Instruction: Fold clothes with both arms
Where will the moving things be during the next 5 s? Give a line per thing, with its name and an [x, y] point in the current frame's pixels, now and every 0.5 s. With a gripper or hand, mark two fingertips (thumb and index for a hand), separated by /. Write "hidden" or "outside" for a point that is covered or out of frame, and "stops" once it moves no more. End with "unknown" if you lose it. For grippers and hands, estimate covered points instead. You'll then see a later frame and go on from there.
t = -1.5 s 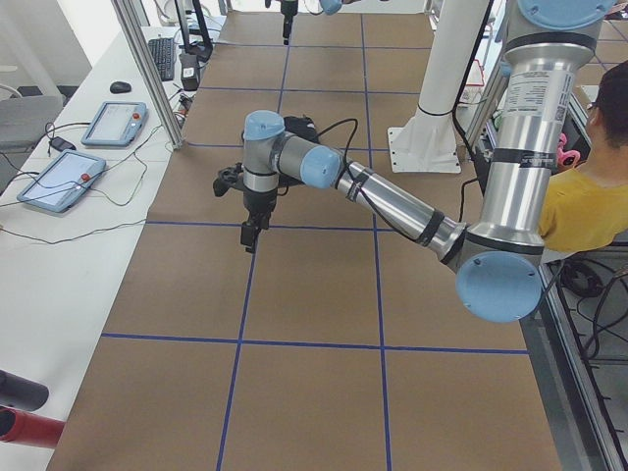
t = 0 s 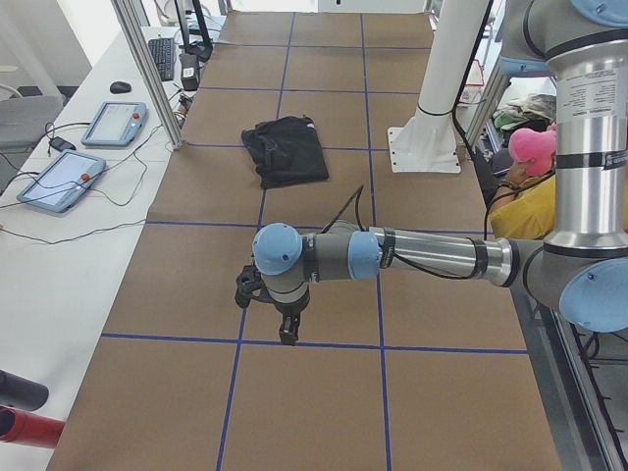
person's hand: [531, 165]/[532, 160] [526, 164]/[528, 158] [521, 163]/[525, 155] [518, 161]/[523, 152] [516, 160]/[521, 151] [515, 161]/[519, 152] [514, 162]/[517, 154] [516, 163]/[519, 155] [519, 164]/[523, 157] [522, 165]/[527, 158] [531, 166]/[537, 160]
robot's left gripper: [294, 337]/[302, 301] [285, 328]/[294, 293] [287, 342]/[297, 307] [286, 343]/[297, 308] [287, 344]/[297, 309] [287, 344]/[298, 309] [287, 344]/[298, 309] [287, 344]/[298, 310] [290, 347]/[300, 312] [292, 351]/[302, 316] [293, 352]/[302, 317]

